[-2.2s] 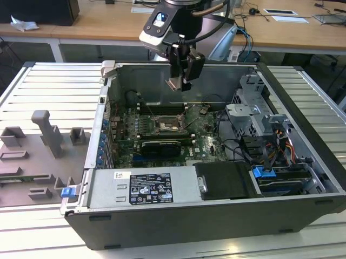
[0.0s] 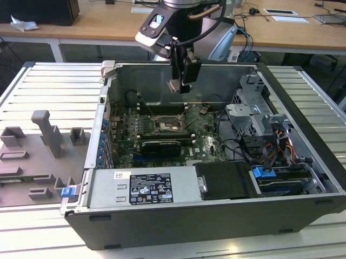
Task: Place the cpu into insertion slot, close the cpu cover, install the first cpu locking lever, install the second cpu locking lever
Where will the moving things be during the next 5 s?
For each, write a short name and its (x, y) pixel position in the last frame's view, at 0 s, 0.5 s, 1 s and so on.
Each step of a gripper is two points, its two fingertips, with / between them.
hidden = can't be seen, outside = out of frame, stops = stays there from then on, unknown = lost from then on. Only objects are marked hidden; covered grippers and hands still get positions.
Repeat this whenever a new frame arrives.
gripper: (184, 94)/(177, 83) (184, 95)/(177, 83) (183, 95)/(177, 84) (183, 96)/(177, 84) (183, 97)/(178, 85) (182, 97)/(179, 85) (182, 97)/(179, 85) (181, 98)/(180, 86) (181, 99)/(179, 87) stops

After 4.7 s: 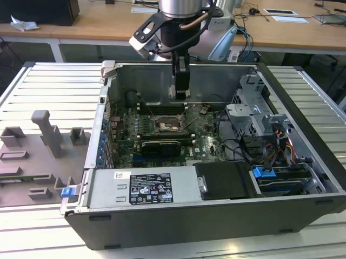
silver CPU chip: (180, 92) (179, 93) (179, 94) (179, 95) (179, 96) (178, 98) (178, 101) (177, 103) (177, 104) (177, 107) (176, 109)
gripper: (180, 101)/(179, 89) (180, 102)/(179, 90) (180, 103)/(179, 91) (180, 104)/(178, 92) (180, 105)/(178, 93) (179, 107)/(178, 95) (179, 110)/(178, 98) (179, 112)/(177, 100) (178, 113)/(177, 101) (178, 115)/(177, 103) (177, 120)/(175, 108)

